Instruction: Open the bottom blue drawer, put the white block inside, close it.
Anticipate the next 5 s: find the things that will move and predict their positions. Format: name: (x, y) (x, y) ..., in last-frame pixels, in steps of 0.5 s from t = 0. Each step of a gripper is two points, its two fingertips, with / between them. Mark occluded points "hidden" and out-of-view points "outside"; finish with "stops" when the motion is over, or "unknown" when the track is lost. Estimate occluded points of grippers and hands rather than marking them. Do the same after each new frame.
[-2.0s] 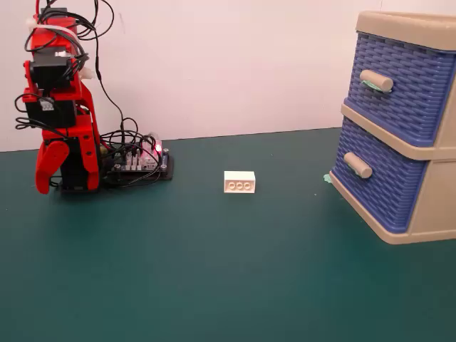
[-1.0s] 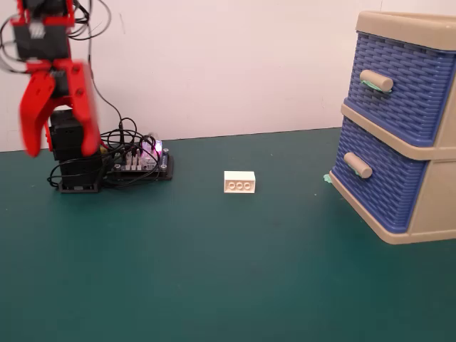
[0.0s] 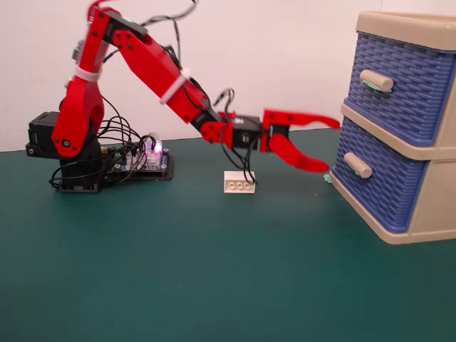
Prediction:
white block: (239, 182) (239, 182) (239, 182) (239, 182) (239, 182) (239, 182) (239, 182) (239, 182) (239, 182) (236, 180) (200, 118)
blue drawer with beige handle: (413, 170) (413, 170) (398, 170) (359, 171) (342, 173) stops
gripper: (344, 152)/(346, 121) (362, 164)/(364, 144) (375, 163)/(376, 156) (303, 166)/(305, 160) (257, 139)/(264, 113) (245, 136)/(256, 116) (264, 143)/(262, 131) (256, 176)/(256, 162) (250, 197)/(251, 183) (250, 191)/(251, 183) (215, 126)/(218, 119)

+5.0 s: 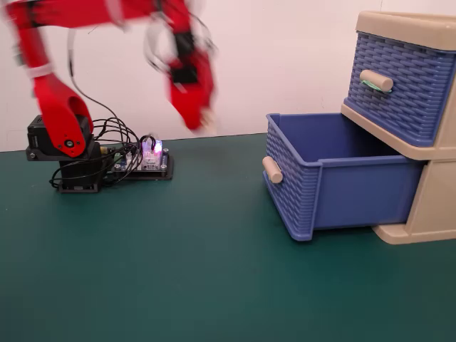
white block: (200, 118) (276, 37) (310, 75) (313, 90) hidden hidden hidden hidden hidden hidden hidden
blue drawer with beige handle: (342, 173) (342, 173) (342, 173) (342, 173) (342, 173) (342, 173) (361, 172) (398, 171) (413, 170) stops
gripper: (215, 126)/(218, 119) (298, 43)/(305, 31) (328, 77)/(340, 64) (320, 100)/(342, 79) (283, 56)/(308, 30) (181, 117)/(211, 108) (266, 167)/(293, 154) (356, 176)/(376, 155) (363, 166)/(381, 145) (291, 123)/(322, 104) (89, 158)/(122, 154)

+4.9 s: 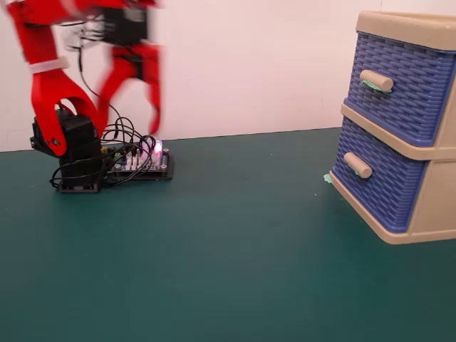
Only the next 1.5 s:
gripper: (122, 141)/(156, 137) (78, 187)/(109, 184) (44, 203)/(76, 199) (44, 203)/(76, 199)

